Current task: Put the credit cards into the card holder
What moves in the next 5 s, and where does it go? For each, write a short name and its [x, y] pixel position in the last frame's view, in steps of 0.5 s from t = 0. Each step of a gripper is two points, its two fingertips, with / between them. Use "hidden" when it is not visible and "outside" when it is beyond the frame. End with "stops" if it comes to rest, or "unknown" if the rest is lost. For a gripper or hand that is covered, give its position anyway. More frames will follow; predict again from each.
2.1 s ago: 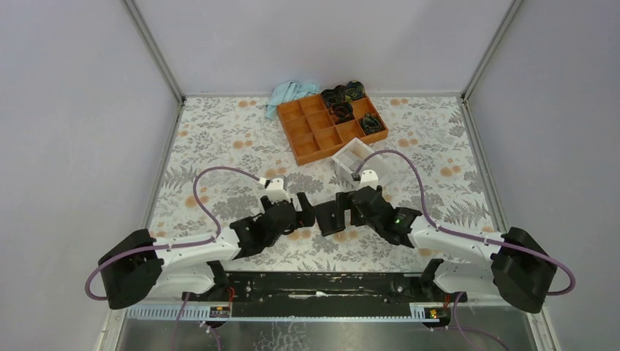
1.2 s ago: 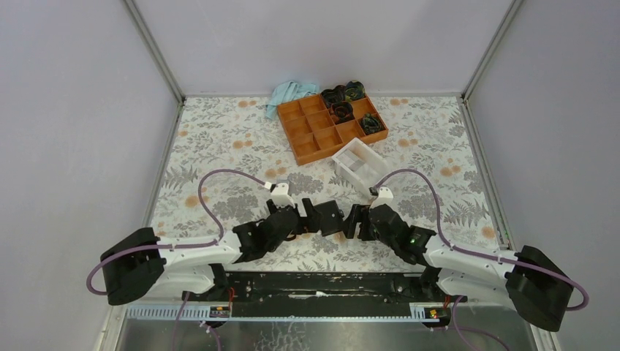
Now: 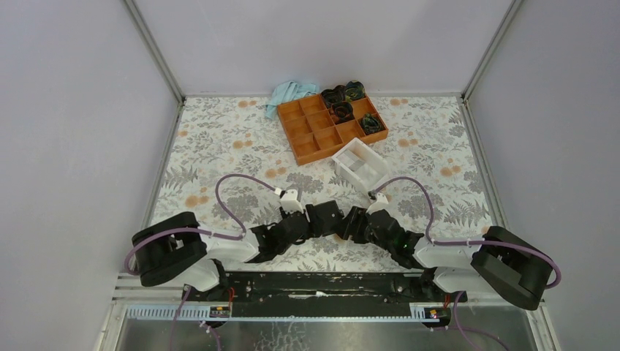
black card holder with blue sleeves: [327, 217] [326, 216] [322, 214] [322, 209] [322, 203] [321, 199] [318, 205] [307, 218] [305, 224] [317, 218] [317, 218]
robot's left gripper: [309, 221]/[323, 220] [311, 221]/[323, 221] [311, 221]/[322, 220] [310, 221]/[321, 221] [300, 219]/[314, 217] [284, 205]/[303, 200] [275, 201]/[296, 196] [261, 203]/[277, 195] [271, 201]/[287, 195] [287, 205]/[300, 198] [298, 208]/[304, 206]
robot's right gripper: [332, 227]/[345, 228] [332, 225]/[342, 226] [330, 223]/[337, 223] [325, 217]/[328, 217] [319, 210]/[319, 210] [330, 200]/[330, 200] [314, 213]/[314, 213] [305, 231]/[305, 231] stops

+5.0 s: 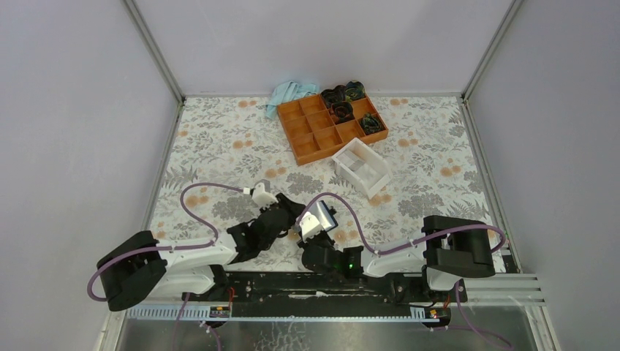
robot's right gripper: [308, 228]/[308, 228] [308, 232]/[320, 225] [319, 221]/[334, 215] [333, 215]/[349, 211] [326, 218]/[342, 214] [328, 218]/[343, 215] [327, 223]/[343, 220] stops

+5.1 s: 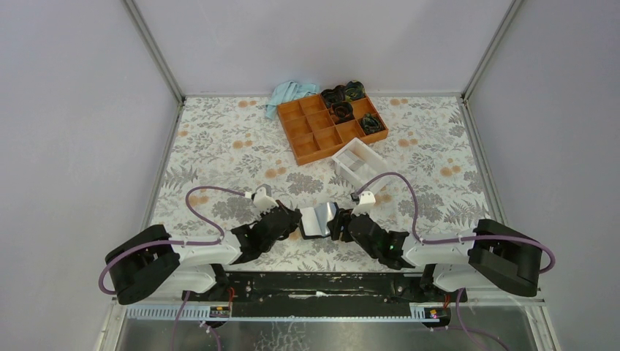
robot's right gripper: [328, 222]/[344, 220] [327, 225]/[343, 222] [324, 225]/[340, 222] [320, 224]/[335, 221] [311, 221]/[326, 218] [315, 222]/[322, 220] [318, 223]/[326, 222] stops

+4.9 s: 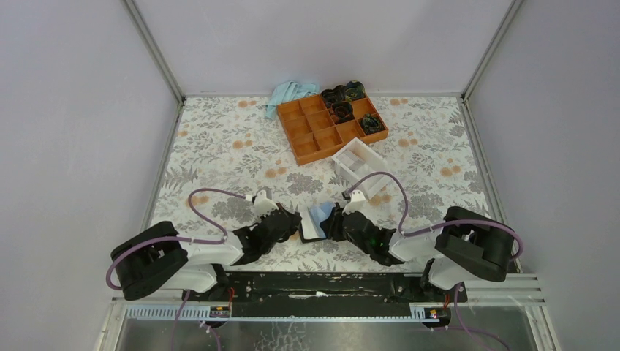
robot's left gripper: [300, 217]/[300, 217] [295, 206]/[295, 206] [295, 216]/[295, 216] [295, 216]/[295, 216] [296, 216]/[296, 216] [297, 215]/[297, 215] [296, 217]/[297, 217] [282, 214]/[292, 207] [285, 214]/[289, 211] [292, 211]/[294, 209] [299, 207]/[300, 207]
robot's right gripper: [321, 223]/[327, 222] [317, 224]/[324, 222] [317, 220]/[325, 217] [318, 214]/[330, 210] [313, 214]/[325, 209] [316, 217]/[330, 210] [313, 218]/[326, 211] stops

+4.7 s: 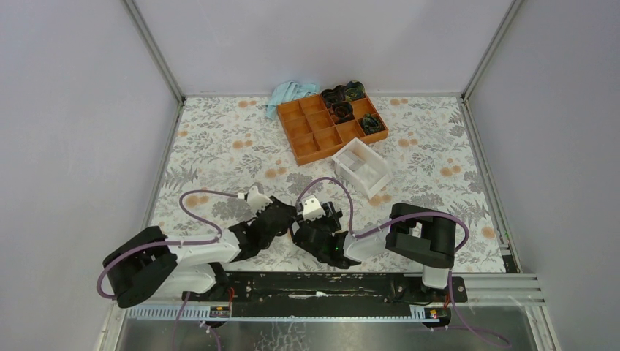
robot's left gripper: [295, 209]/[297, 208] [301, 209]/[301, 209] [301, 222]/[301, 222] stops
robot's right gripper: [310, 217]/[324, 211] [312, 217]/[325, 212] [312, 217]/[325, 212] [314, 220]/[332, 212] [324, 212]/[343, 206] [326, 209]/[345, 202] [320, 183]/[341, 177] [340, 142]/[362, 137] [344, 150]/[363, 144] [344, 151]/[361, 146] [347, 154]/[358, 151]

